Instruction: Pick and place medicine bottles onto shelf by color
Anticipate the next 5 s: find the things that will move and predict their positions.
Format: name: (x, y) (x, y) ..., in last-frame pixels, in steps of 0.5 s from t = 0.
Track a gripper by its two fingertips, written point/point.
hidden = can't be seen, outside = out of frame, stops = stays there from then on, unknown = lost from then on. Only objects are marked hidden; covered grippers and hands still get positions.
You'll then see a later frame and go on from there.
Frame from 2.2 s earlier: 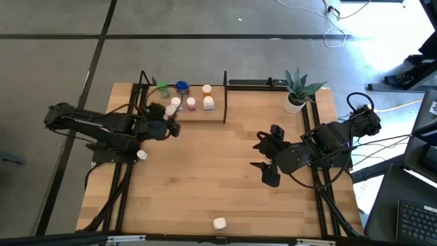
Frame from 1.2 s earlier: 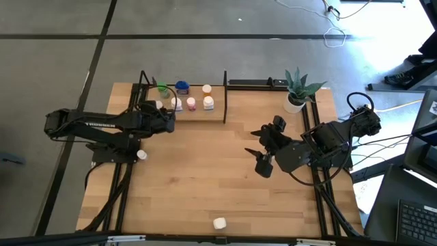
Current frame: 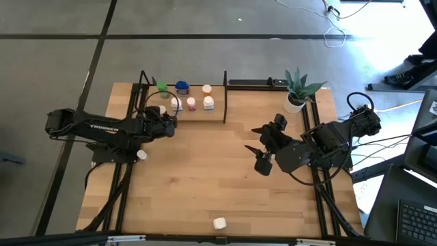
robot's right gripper: (245, 146)/(252, 131) (242, 145)/(248, 130) (243, 162)/(246, 146) (242, 157)/(246, 141) stops

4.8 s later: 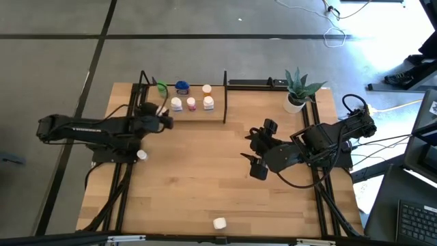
robot's left gripper: (160, 105)/(170, 109) (170, 112)/(177, 121) (175, 128)/(179, 138) (167, 130)/(172, 139) (159, 118)/(167, 126) (159, 117)/(168, 123) (158, 114)/(168, 118) (157, 109)/(166, 113) (162, 111)/(172, 115) (157, 101)/(166, 106) (168, 112)/(176, 118)
robot's right gripper: (241, 154)/(246, 138) (241, 154)/(246, 139) (241, 154)/(246, 139) (241, 154)/(245, 139) (240, 148)/(246, 133) (240, 144)/(247, 130) stops

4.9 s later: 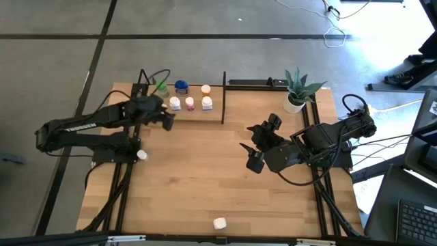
robot's left gripper: (168, 107)/(176, 113) (163, 115)/(171, 121) (162, 113)/(170, 119) (158, 109)/(167, 114) (162, 105)/(171, 111) (164, 118)/(171, 125) (165, 116)/(172, 123) (165, 111)/(172, 118) (162, 107)/(170, 114) (165, 108)/(172, 116) (158, 136)/(162, 145)
robot's right gripper: (240, 143)/(247, 129) (240, 143)/(247, 129) (240, 143)/(247, 129) (239, 143)/(246, 129) (239, 143)/(246, 129) (239, 143)/(246, 129) (239, 143)/(246, 129) (239, 143)/(246, 129) (239, 143)/(246, 129) (239, 146)/(246, 132) (240, 155)/(244, 139)

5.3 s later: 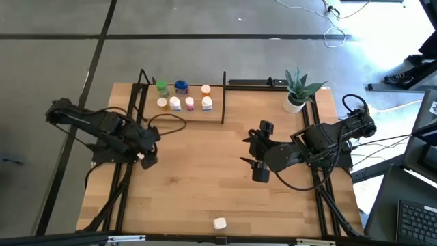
square white medicine bottle: (220, 223) (220, 223) (220, 223) (220, 223) (220, 223) (220, 223) hidden hidden (211, 209) (201, 175) (200, 137)
robot's left gripper: (155, 150)/(159, 159) (150, 152)/(155, 161) (150, 154)/(152, 165) (149, 157)/(149, 168) (149, 156)/(150, 168) (149, 156)/(150, 168) (149, 156)/(150, 168) (149, 156)/(150, 168) (149, 156)/(150, 168) (151, 153)/(152, 164) (157, 143)/(160, 154)
robot's right gripper: (241, 158)/(243, 142) (247, 179)/(241, 163) (230, 206)/(224, 191) (223, 221)/(217, 207) (227, 230)/(221, 217) (225, 229)/(219, 216) (221, 231)/(216, 218) (218, 226)/(217, 217) (212, 216)/(212, 208) (197, 183)/(198, 176) (202, 133)/(202, 127)

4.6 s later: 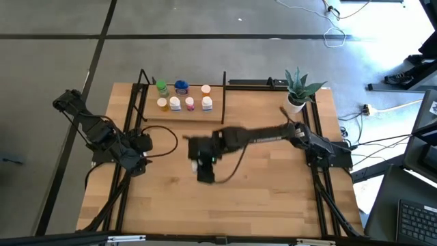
square white medicine bottle: (198, 166) (201, 129) (201, 109) (197, 113) stops
robot's left gripper: (152, 151)/(153, 162) (157, 141)/(162, 151) (158, 134)/(164, 143) (158, 133)/(164, 142) (158, 133)/(164, 143) (158, 133)/(164, 143) (158, 134)/(164, 143) (158, 134)/(164, 143) (158, 134)/(164, 143) (149, 139)/(156, 147) (142, 142)/(150, 149)
robot's right gripper: (198, 173)/(199, 166) (202, 125)/(202, 118) (199, 114)/(200, 108) (196, 118)/(197, 112) (195, 116)/(196, 110) (196, 116)/(197, 109) (196, 115)/(197, 108) (196, 115)/(197, 107) (195, 113)/(196, 105) (197, 111)/(198, 102) (193, 119)/(193, 108)

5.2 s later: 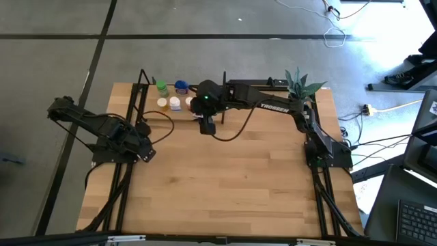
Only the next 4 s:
robot's left gripper: (143, 143)/(151, 150) (143, 148)/(151, 156) (144, 152)/(150, 161) (148, 150)/(152, 160) (145, 147)/(149, 157) (142, 148)/(146, 158) (140, 148)/(144, 159) (140, 155)/(144, 165) (145, 155)/(149, 165)

